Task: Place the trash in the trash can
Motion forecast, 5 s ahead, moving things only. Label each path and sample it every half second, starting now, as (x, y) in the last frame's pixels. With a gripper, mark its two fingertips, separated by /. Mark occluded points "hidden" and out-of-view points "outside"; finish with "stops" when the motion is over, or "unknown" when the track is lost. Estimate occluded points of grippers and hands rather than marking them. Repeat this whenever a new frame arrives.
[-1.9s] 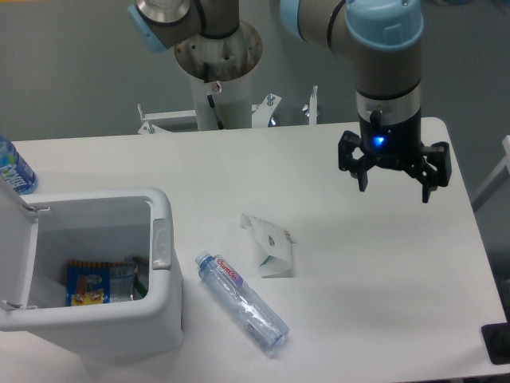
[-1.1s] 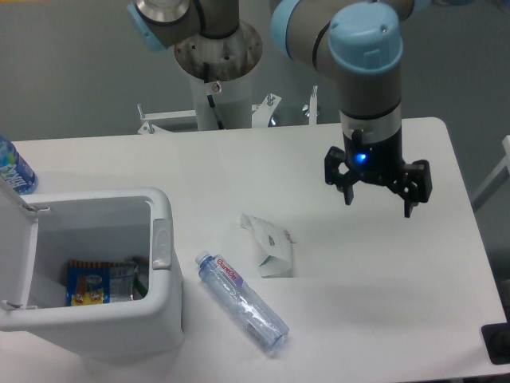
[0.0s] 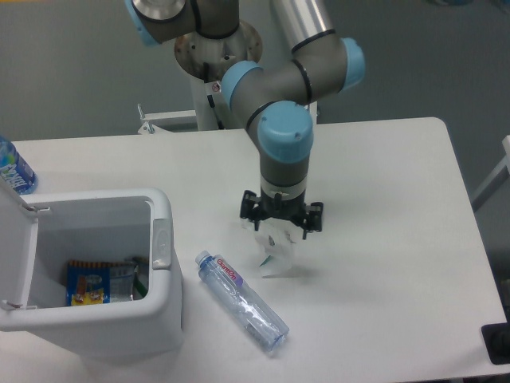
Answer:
crumpled white wrapper: (270, 246) (270, 246) (272, 247) (287, 250) (302, 252) (320, 252) (342, 260) (349, 269) (260, 259) (125, 240) (101, 270)
gripper: (302, 232)/(258, 225) (279, 238)/(237, 234) (291, 244)/(249, 240) (304, 244)/(269, 242) (296, 245)/(291, 245) (320, 243)/(315, 242) (359, 249)/(353, 249) (366, 256)/(360, 256) (328, 232)/(321, 232) (132, 203)/(124, 201) (89, 225)/(27, 204)

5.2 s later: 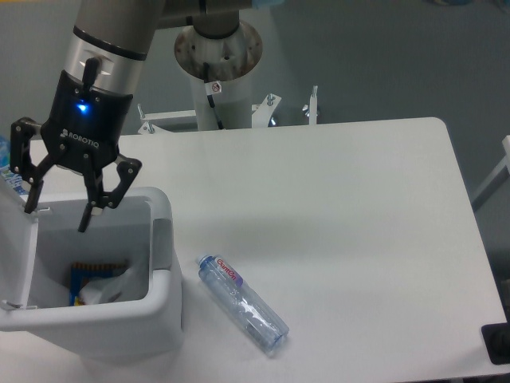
crumpled white wrapper: (111, 288) (125, 287) stops
clear plastic bottle: (243, 302) (243, 302) (243, 302) (243, 302) (243, 302) (243, 302) (246, 300) (255, 292) (269, 290) (295, 285) (316, 279)
gripper: (95, 227)/(24, 202) (215, 236)/(145, 226) (322, 271)/(269, 286) (322, 292)/(278, 309) (294, 309)/(253, 324) (284, 323)/(243, 338) (289, 324)/(250, 341) (282, 327)/(255, 338) (287, 328)/(259, 338) (337, 330)/(304, 340) (363, 320)/(330, 326)

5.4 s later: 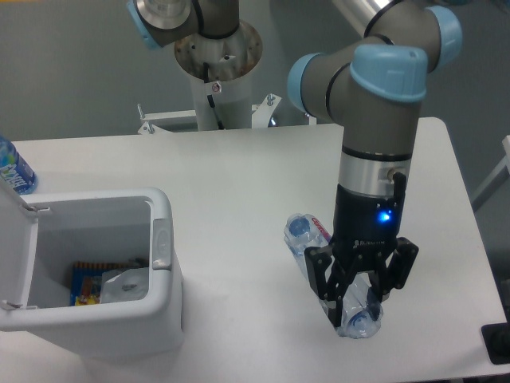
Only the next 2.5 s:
clear plastic bottle: (332, 275) (308, 275) (191, 249) (67, 260) (79, 287) (82, 295)
gripper: (369, 315)/(334, 320) (339, 312)/(296, 313) (215, 287)/(160, 279) (56, 297)/(5, 280) (68, 308)/outside (271, 302)/(191, 300)

